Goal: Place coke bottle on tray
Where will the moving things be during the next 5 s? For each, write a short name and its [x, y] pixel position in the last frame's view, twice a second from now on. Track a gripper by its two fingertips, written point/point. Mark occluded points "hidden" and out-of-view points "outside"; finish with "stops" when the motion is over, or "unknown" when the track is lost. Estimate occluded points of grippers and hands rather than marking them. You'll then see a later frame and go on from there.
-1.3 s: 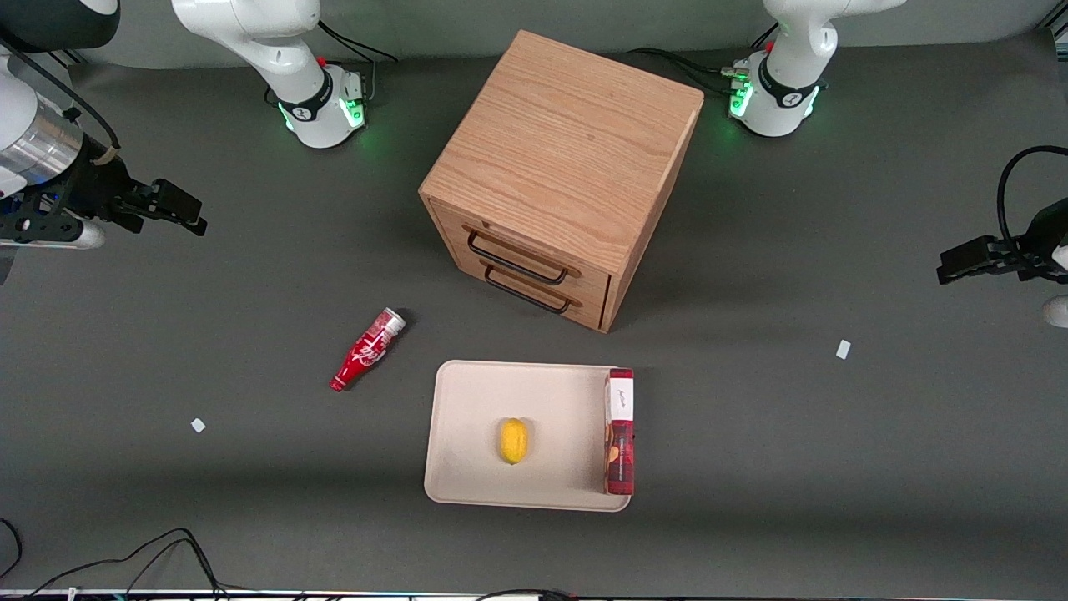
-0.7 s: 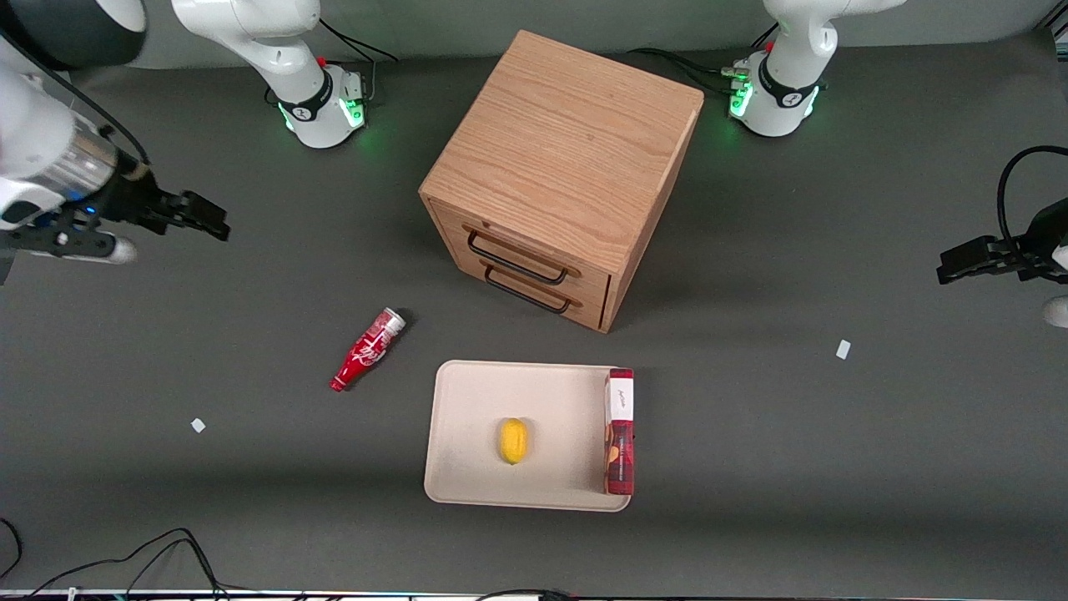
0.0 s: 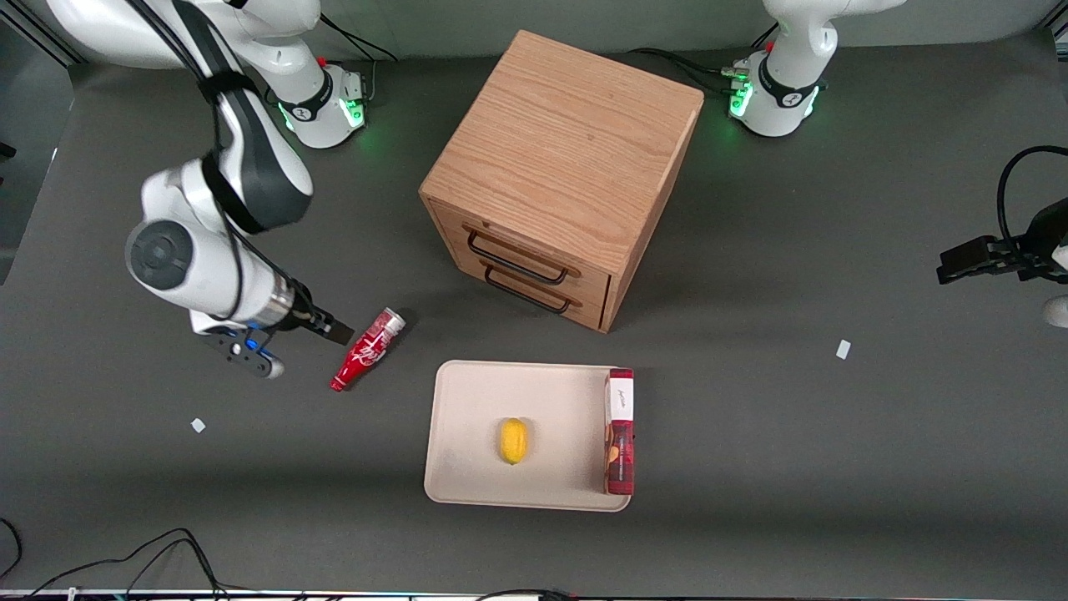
red coke bottle: [369, 349] [369, 349] [369, 349] [369, 350] [368, 352] [369, 359] [375, 376] [380, 392] [403, 407] [432, 422] [462, 436]
left gripper: [349, 341]/[352, 331] [371, 353]/[358, 334] [389, 362]/[362, 337] [388, 362]/[362, 338] [382, 361]/[362, 343] [382, 363]/[364, 349] [393, 371]/[370, 359] [404, 380]/[375, 369] [425, 392]/[396, 384] [452, 407]/[423, 401] [479, 421]/[450, 418]

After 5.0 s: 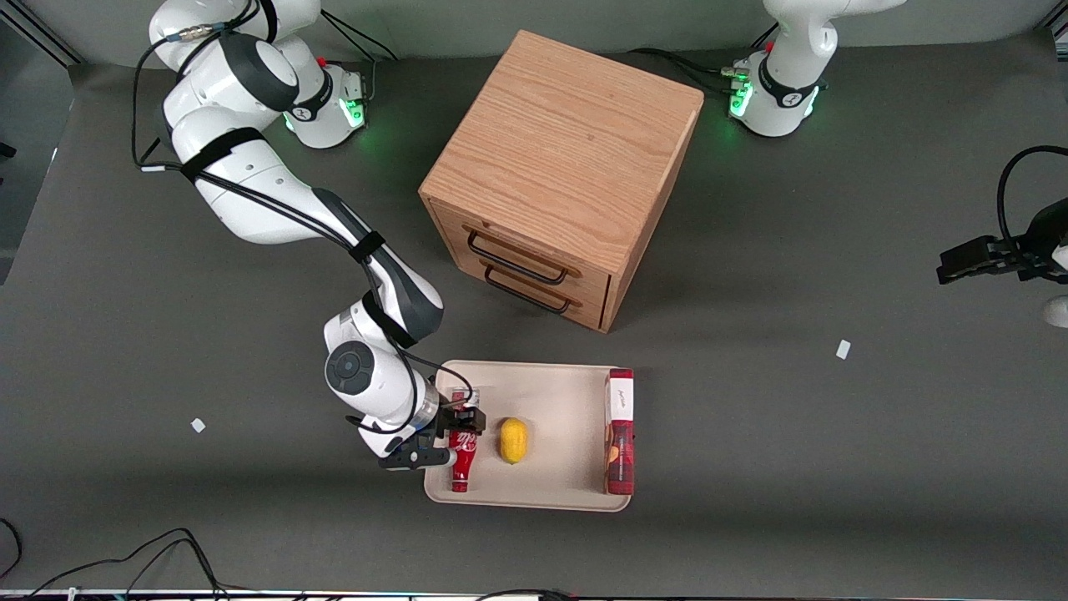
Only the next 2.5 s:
left gripper: [481, 422]/[452, 419] [421, 397]/[403, 388] [361, 371]/[354, 356] [301, 345]/[305, 325] [240, 290]/[240, 268] [182, 237]/[177, 212]

